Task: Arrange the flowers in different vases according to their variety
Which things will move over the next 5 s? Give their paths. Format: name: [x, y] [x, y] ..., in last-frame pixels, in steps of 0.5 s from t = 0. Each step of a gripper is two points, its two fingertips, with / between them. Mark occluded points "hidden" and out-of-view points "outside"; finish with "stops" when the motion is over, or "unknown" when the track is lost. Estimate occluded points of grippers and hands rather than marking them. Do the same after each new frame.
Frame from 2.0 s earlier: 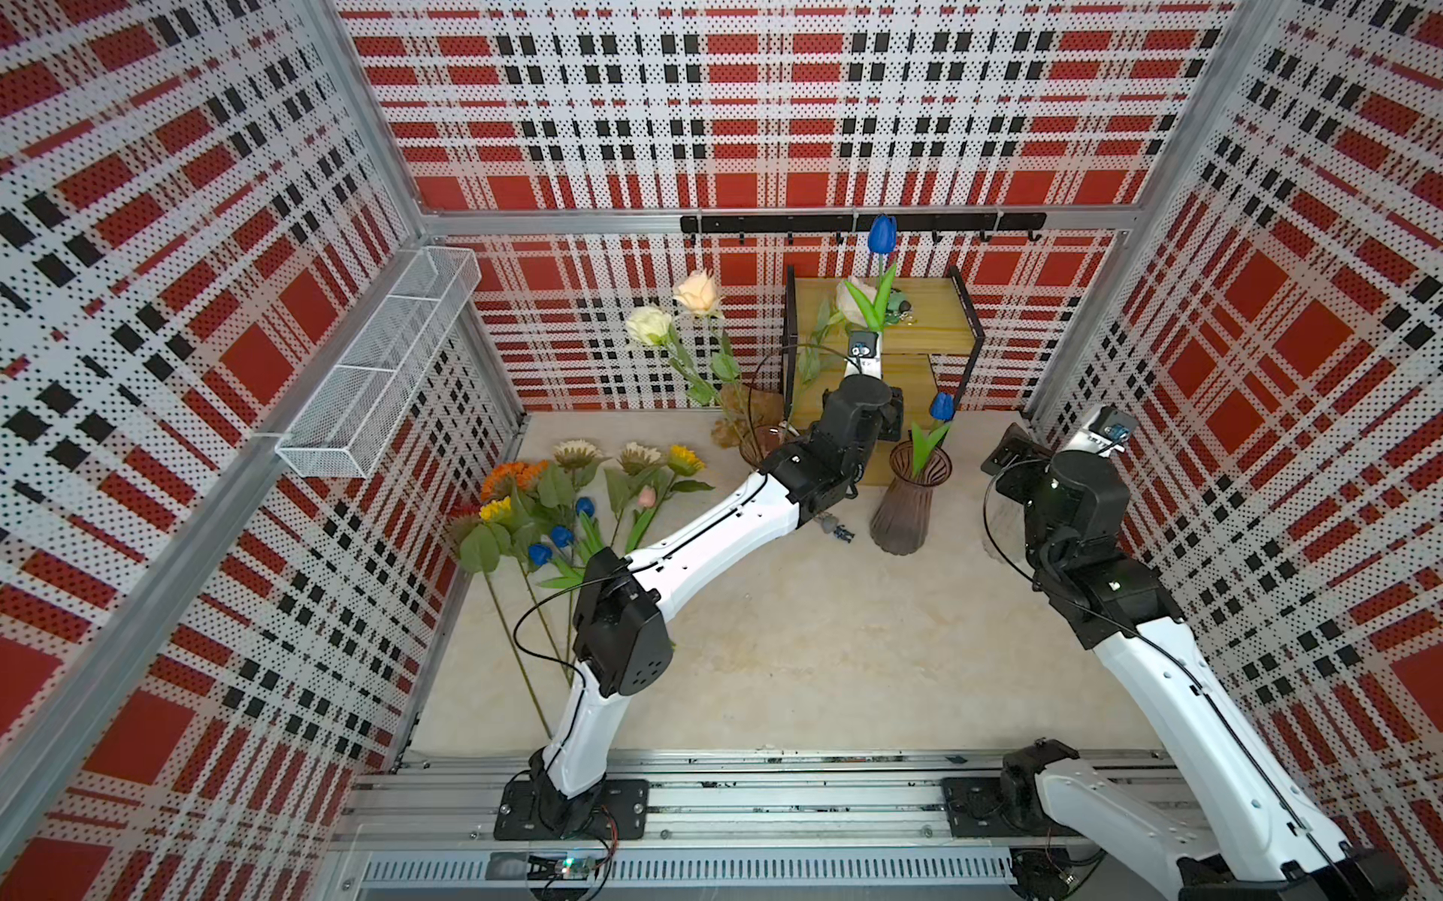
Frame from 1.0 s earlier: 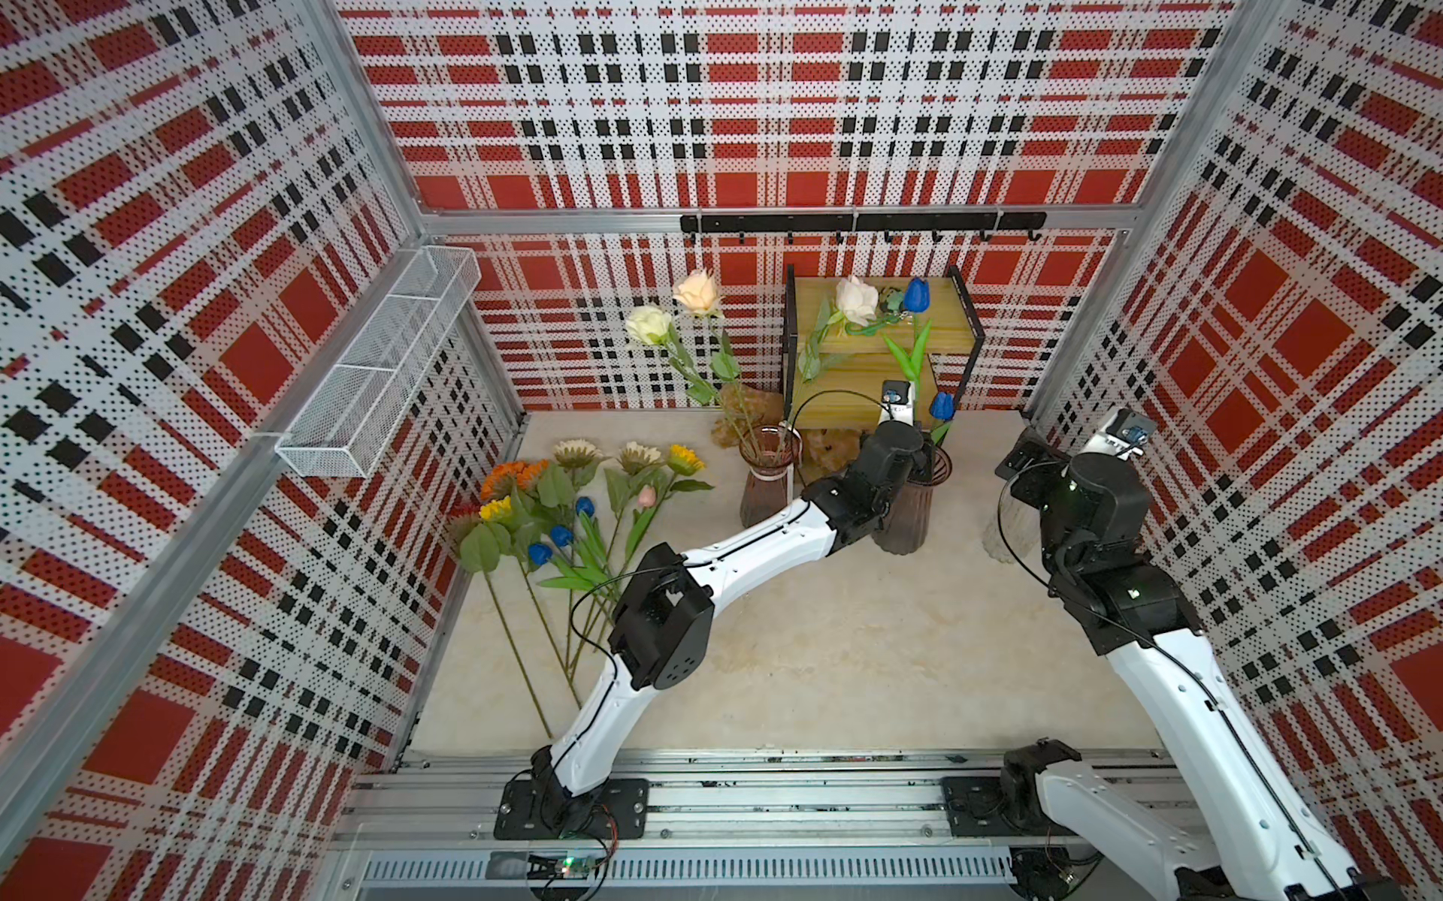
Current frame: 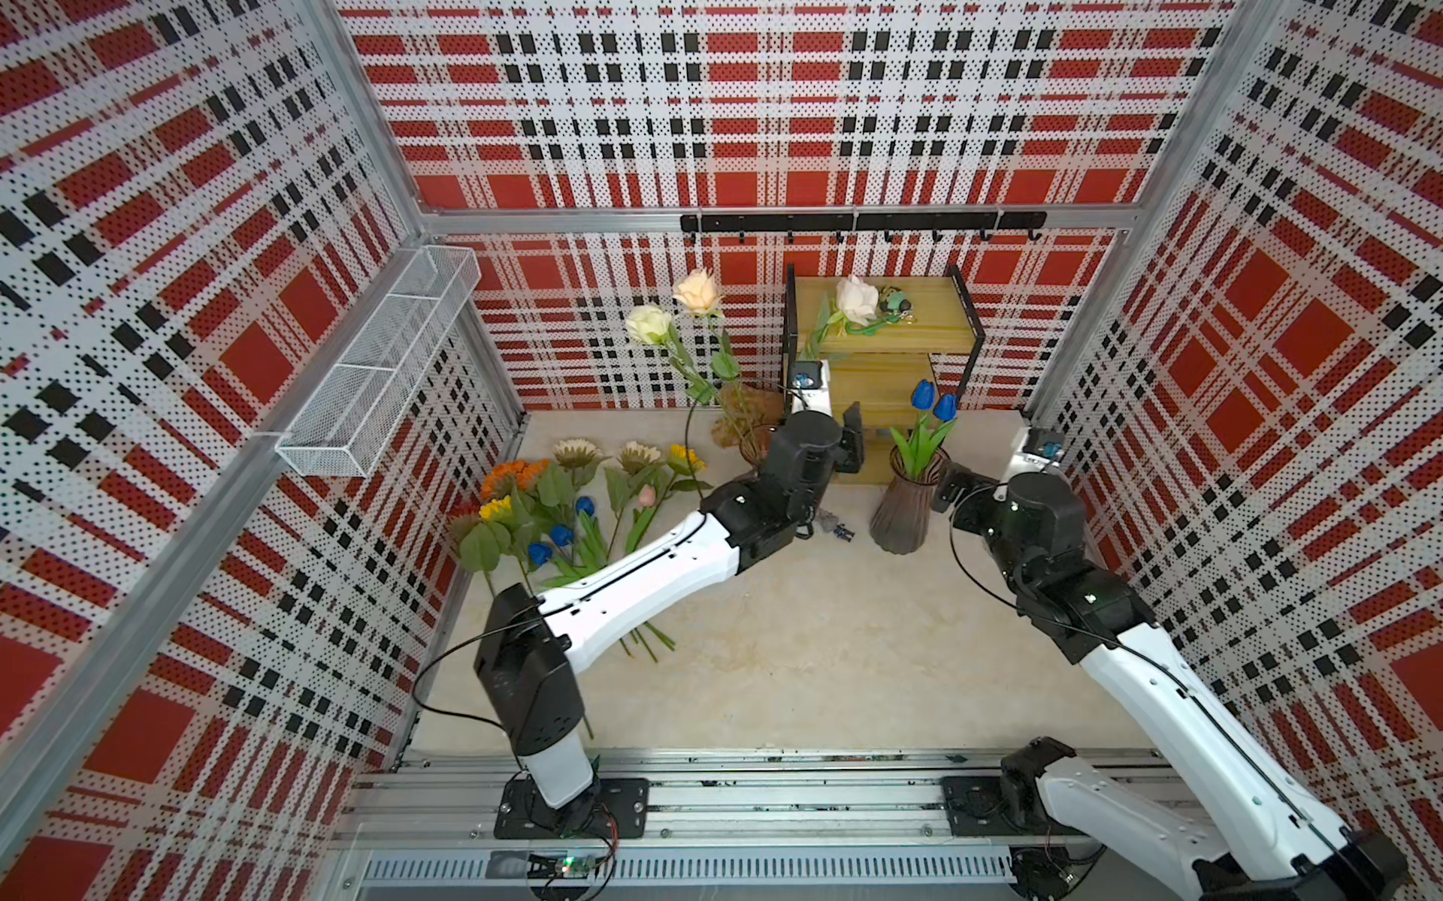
blue tulip: [604, 559] [604, 559] [604, 559] [604, 559] [604, 559] [604, 559] [583, 500] [553, 470] [539, 466] stops
robot's left gripper: [814, 407]/[854, 407] [637, 481]/[668, 468] [598, 555]/[619, 543] [603, 562]/[619, 553] [602, 565]/[617, 557] [609, 574]/[615, 571] [592, 511]/[594, 510] [557, 495]/[560, 493] stops
robot's right gripper: [943, 465]/[1006, 484] [790, 550]/[847, 543] [702, 561]/[748, 549] [686, 562]/[728, 551] [681, 556]/[723, 546] [679, 558]/[719, 549] [658, 557]/[692, 554] [628, 567]/[655, 572] [618, 584]/[640, 595] [608, 580]/[625, 592] [609, 581]/[619, 589]

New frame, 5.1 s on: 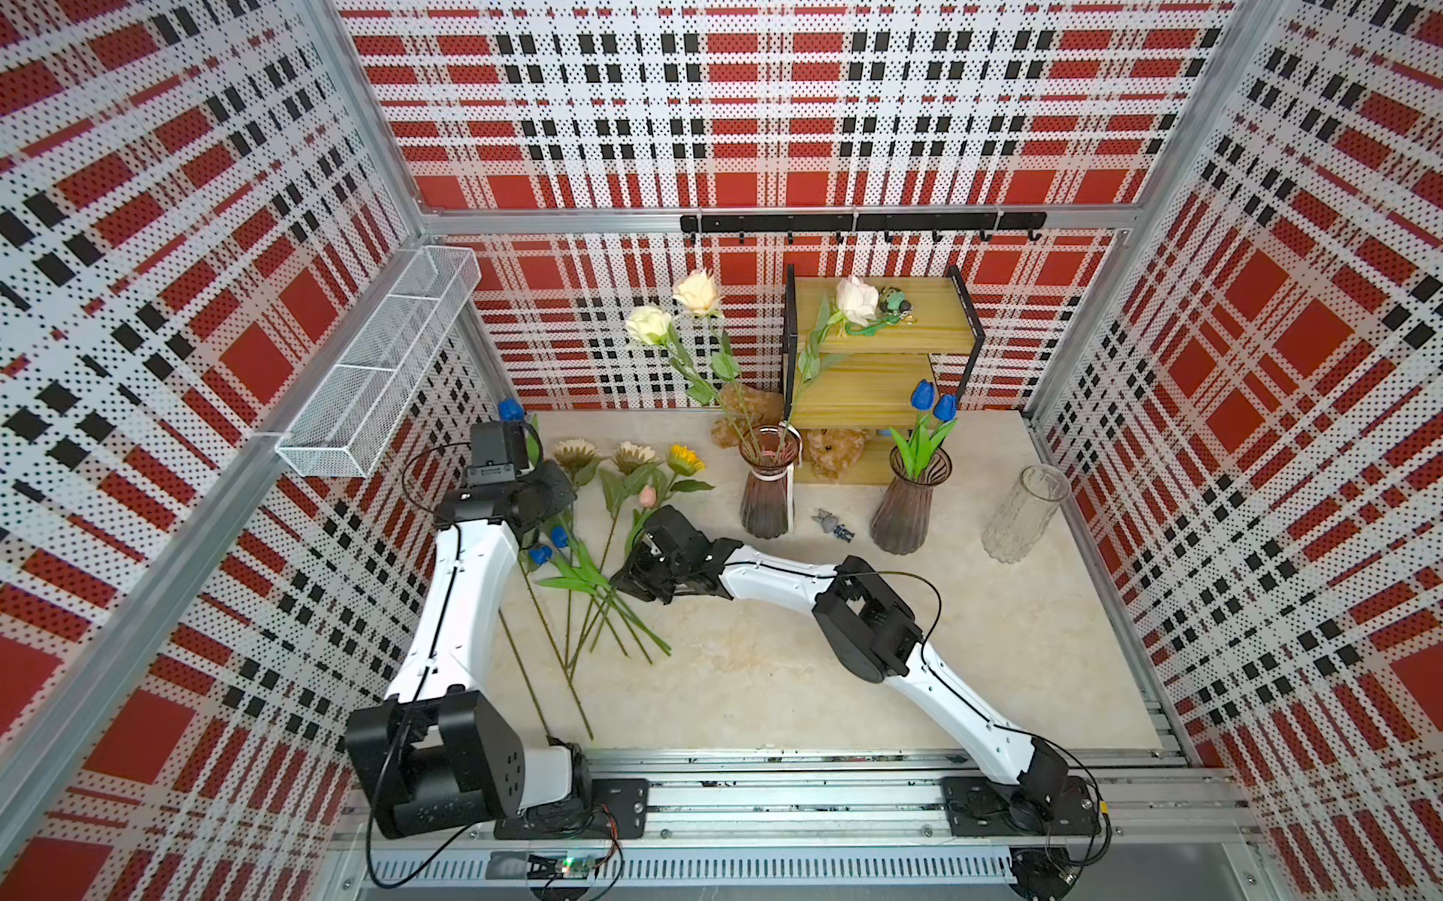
blue tulip: [539, 462] [540, 464] [550, 451] [591, 412] [660, 362] [748, 308] [830, 284] [845, 281] [874, 310] [904, 340] [922, 354]
pink tulip: [629, 547] [634, 538] [645, 506] [722, 446] [903, 369] [1027, 328] [1006, 352] [978, 388] [961, 426] [945, 464] [945, 464]
robot's left gripper: [551, 494]/[553, 493] [554, 497]/[557, 496] [574, 494]/[576, 493] [568, 455]/[571, 453] [641, 420]/[644, 419] [771, 351]/[774, 350] [841, 331]/[844, 331] [851, 320]/[854, 320] [872, 339]/[875, 338] [910, 376]/[913, 376] [925, 384]/[927, 384]
robot's right gripper: [610, 582]/[618, 588] [624, 580]/[627, 581] [638, 558]/[642, 558] [652, 509]/[656, 508] [799, 412]/[804, 412] [985, 397]/[990, 398] [963, 411]/[967, 412] [944, 439]/[948, 440] [946, 440]/[992, 455] [980, 425]/[1037, 447] [987, 422]/[1046, 444]

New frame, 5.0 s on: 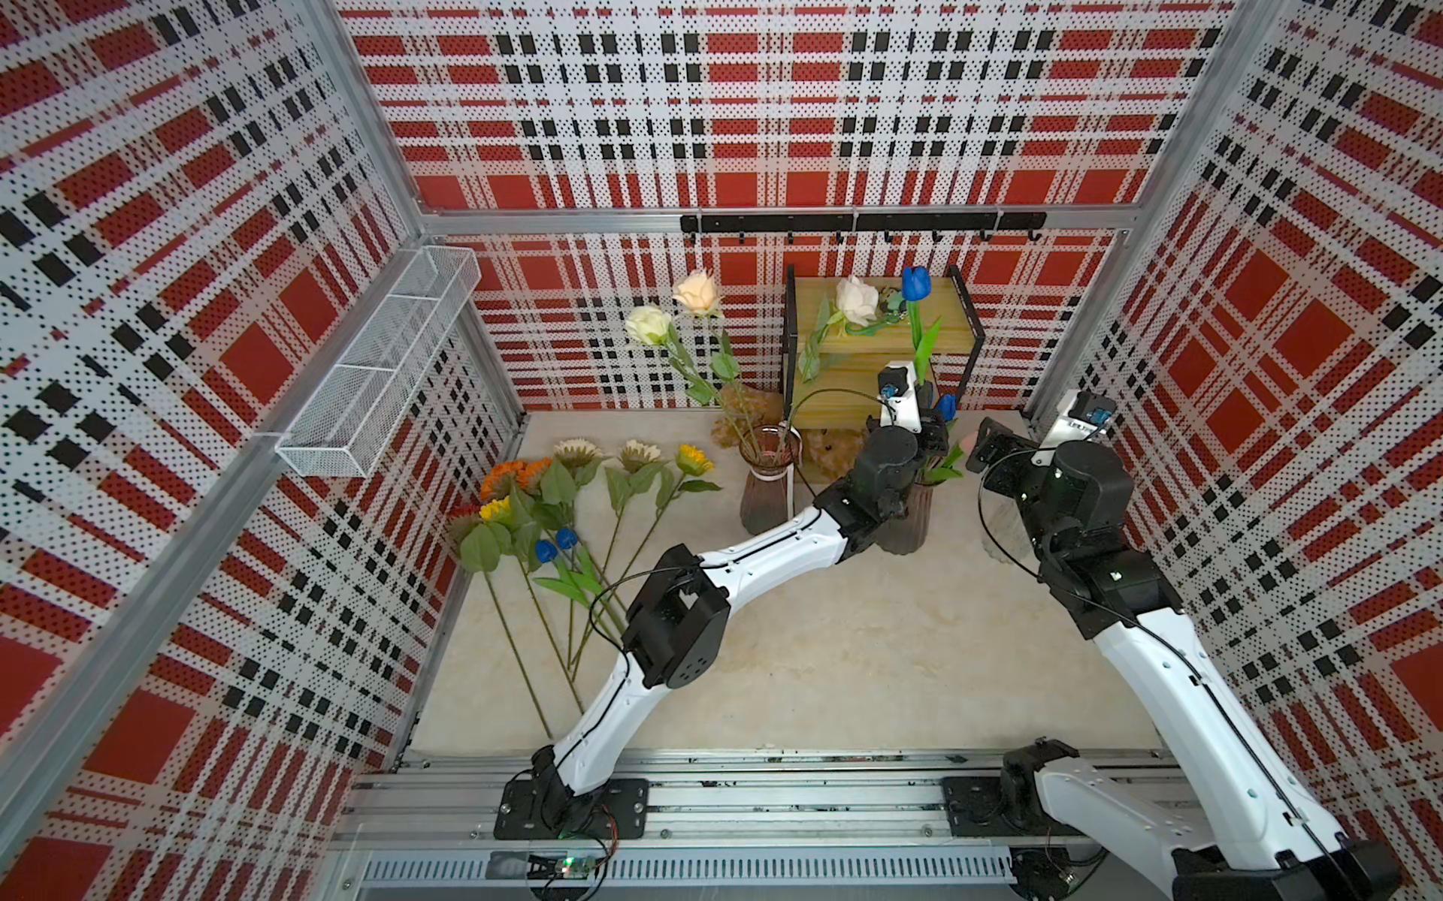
blue tulip: [922, 354] [918, 390] [911, 441] stops
robot's left gripper: [925, 384]/[927, 384] [908, 407]/[931, 409] [888, 422]/[930, 427] [812, 397]/[867, 397] [597, 466]/[642, 445] [537, 535]/[576, 506] [534, 562]/[570, 531] [534, 566]/[570, 535] stops
robot's right gripper: [987, 422]/[1046, 444] [989, 426]/[1049, 448] [987, 426]/[1046, 448] [901, 454]/[958, 460] [755, 542]/[805, 527] [612, 579]/[640, 566] [607, 612]/[624, 605] stops

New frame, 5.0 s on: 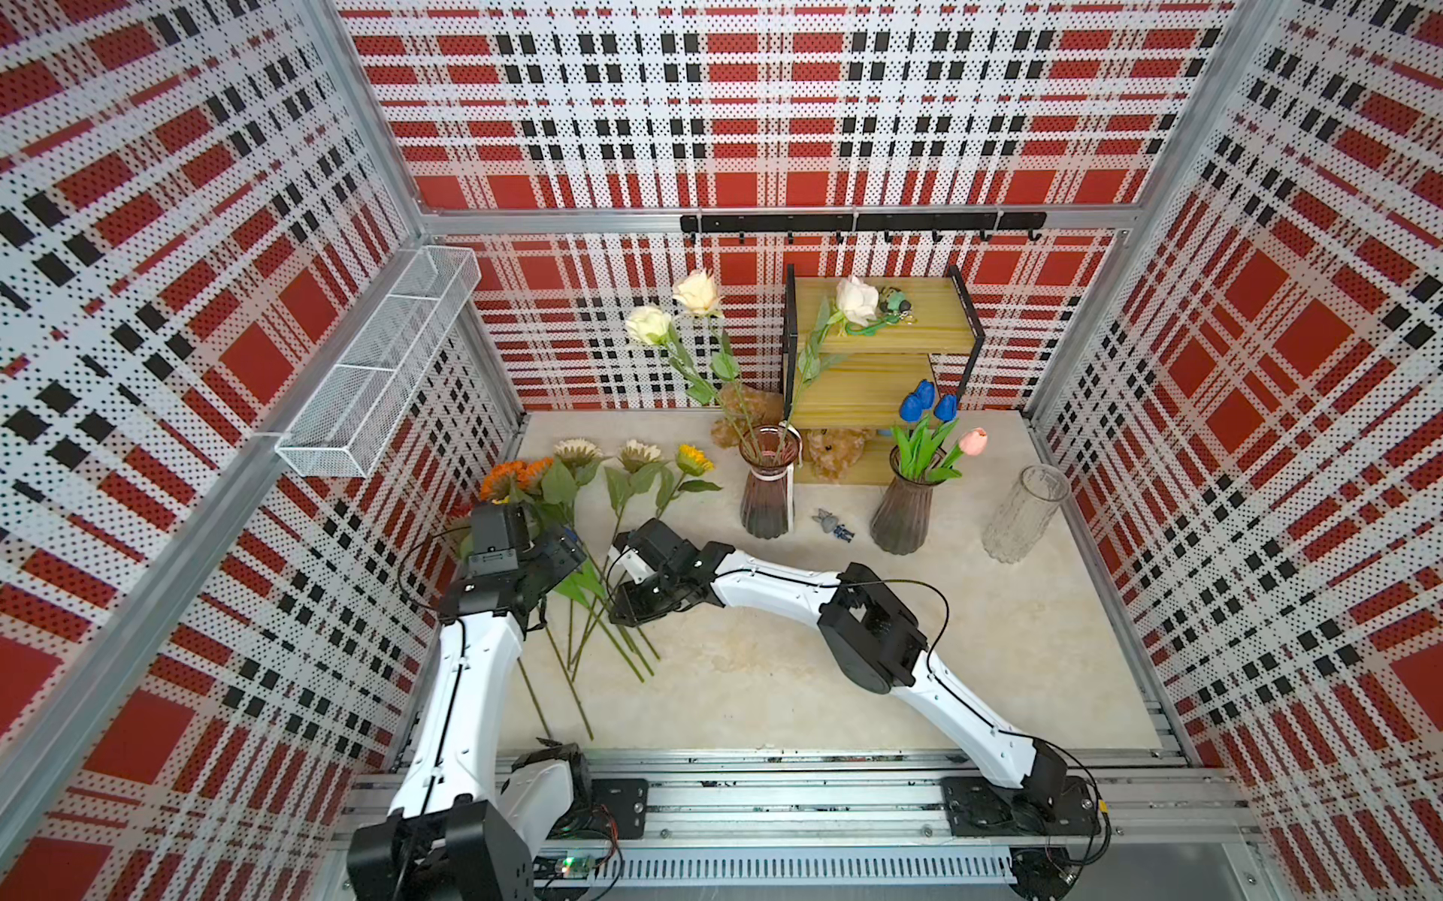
blue tulip: [595, 583] [598, 583] [601, 583] [602, 583] [602, 583] [602, 583] [602, 583] [619, 538] [640, 481] [661, 424] [788, 367]
robot's left gripper: [536, 575]/[571, 544] [535, 575]/[571, 544] [541, 589]/[575, 558] [544, 597]/[577, 567] [544, 596]/[577, 566] [544, 598]/[577, 568] [544, 597]/[577, 568] [544, 598]/[578, 568] [547, 597]/[578, 570] [569, 603]/[595, 580] [596, 619]/[615, 603]
robot's right gripper: [612, 617]/[623, 614] [618, 615]/[626, 613] [626, 610]/[628, 609] [615, 579]/[622, 577] [618, 607]/[632, 603] [614, 610]/[627, 607] [616, 612]/[622, 610] [622, 608]/[624, 608] [626, 553]/[628, 552] [671, 477]/[674, 476] [799, 421]/[802, 421]

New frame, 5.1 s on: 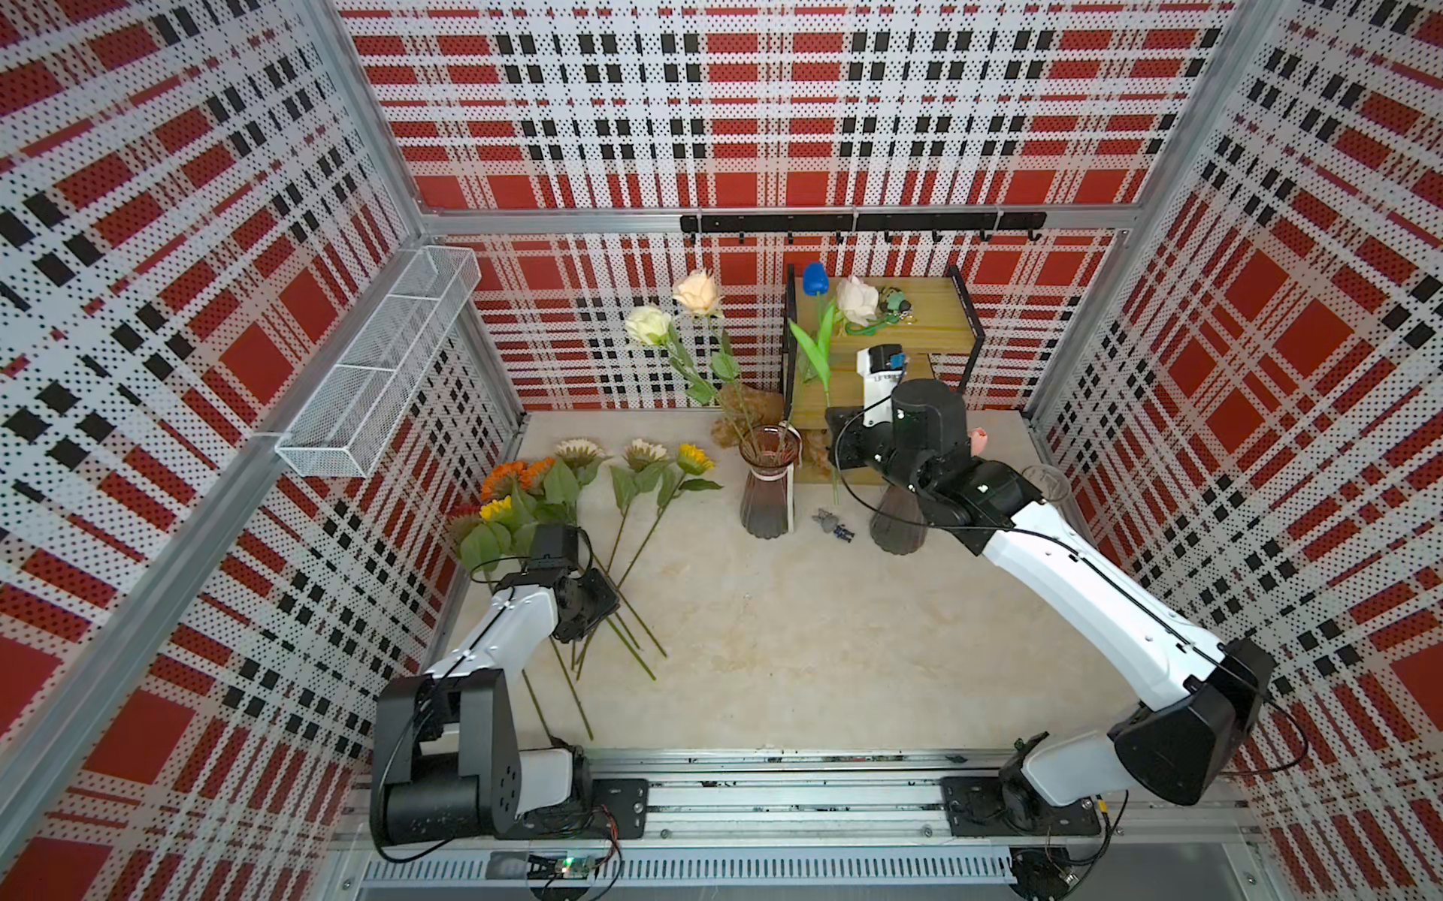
blue tulip: [586, 597] [586, 597] [586, 597] [580, 546] [577, 511] [575, 494] [581, 453] [667, 377] [803, 337] [862, 338] [900, 347]
blue tulip: [818, 356] [886, 327] [918, 317] [948, 338] [960, 346] [950, 358] [941, 401] [938, 439] stops
robot's left gripper: [597, 618]/[614, 604] [602, 621]/[614, 611] [608, 615]/[610, 613] [603, 565]/[604, 563] [603, 535]/[604, 534] [599, 531]/[601, 529] [603, 501]/[605, 500] [679, 427]/[681, 426] [817, 391]/[819, 391] [891, 386]/[893, 386] [911, 392]/[913, 393]
robot's right gripper: [826, 414]/[829, 414] [887, 391]/[891, 391] [915, 384]/[918, 384] [950, 405]/[954, 405] [952, 404]/[956, 404] [938, 405]/[941, 406] [930, 439]/[936, 440] [920, 427]/[984, 439] [979, 419]/[1045, 443] [1023, 450]/[1091, 484] [1036, 450]/[1105, 486]

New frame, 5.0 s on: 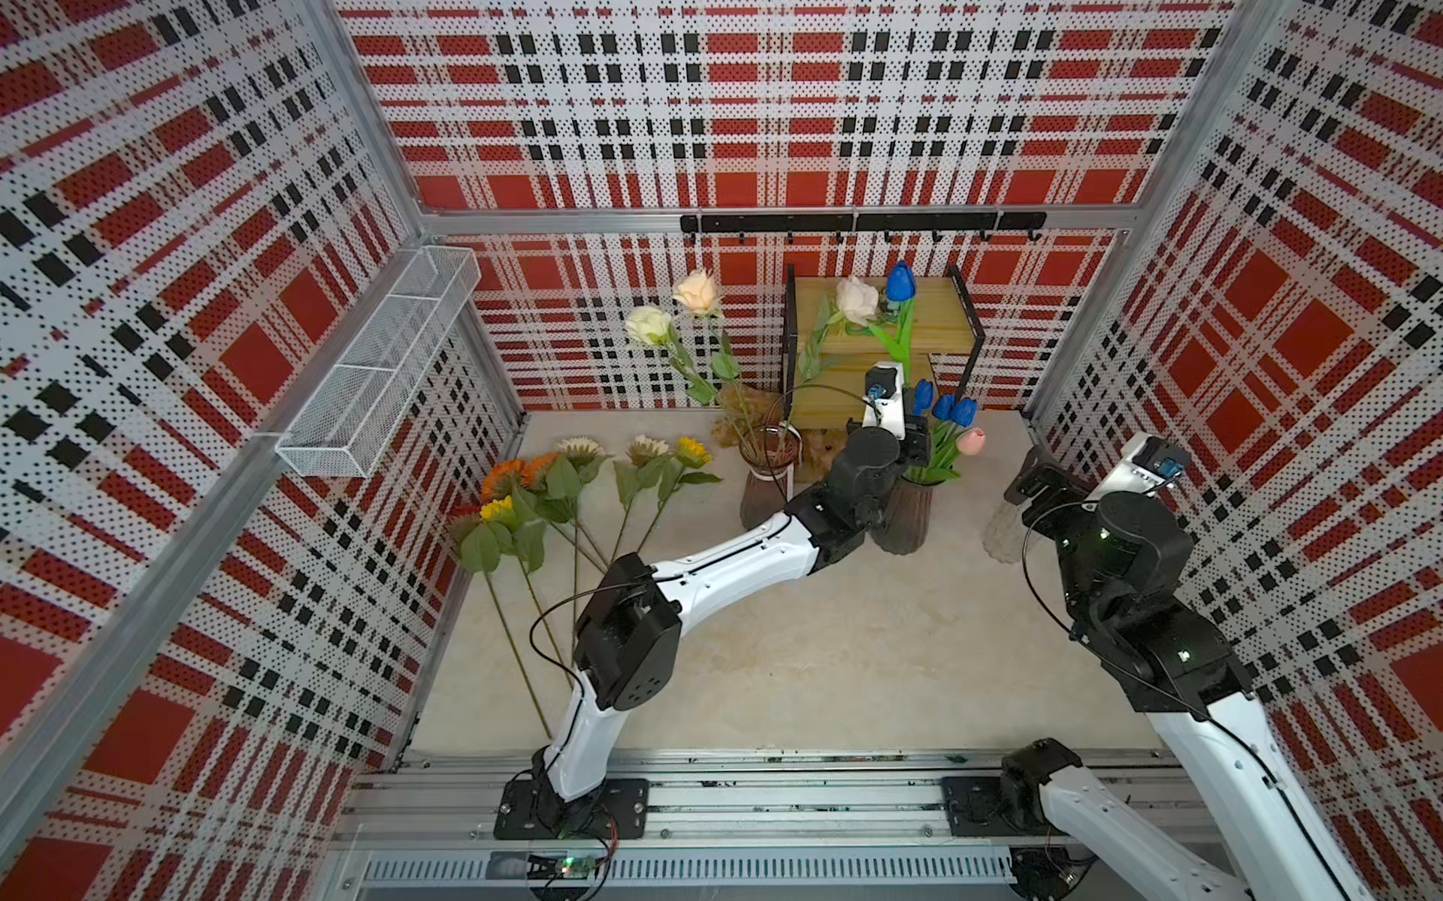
blue tulip: [900, 347] [911, 391] [918, 439] stops
orange sunflower: [564, 516] [564, 516] [564, 516] [564, 516] [564, 516] [564, 516] [564, 516] [564, 516] [566, 516] [585, 520] [606, 527]
cream sunflower: [570, 509] [570, 509] [570, 509] [570, 509] [570, 509] [570, 509] [570, 509] [570, 509] [570, 509] [586, 511] [609, 514]
robot's left gripper: [911, 392]/[913, 393] [921, 422]/[924, 422] [892, 420]/[946, 429] [779, 397]/[851, 397] [591, 478]/[646, 451] [536, 549]/[585, 512] [533, 576]/[574, 541] stops
robot's right gripper: [1036, 450]/[1105, 486] [1039, 449]/[1109, 484] [1030, 447]/[1101, 480] [940, 454]/[1007, 469] [752, 539]/[809, 520] [629, 573]/[665, 553] [621, 601]/[644, 588] [633, 619]/[651, 607] [641, 626]/[652, 618] [681, 618]/[683, 616] [702, 604]/[723, 589]

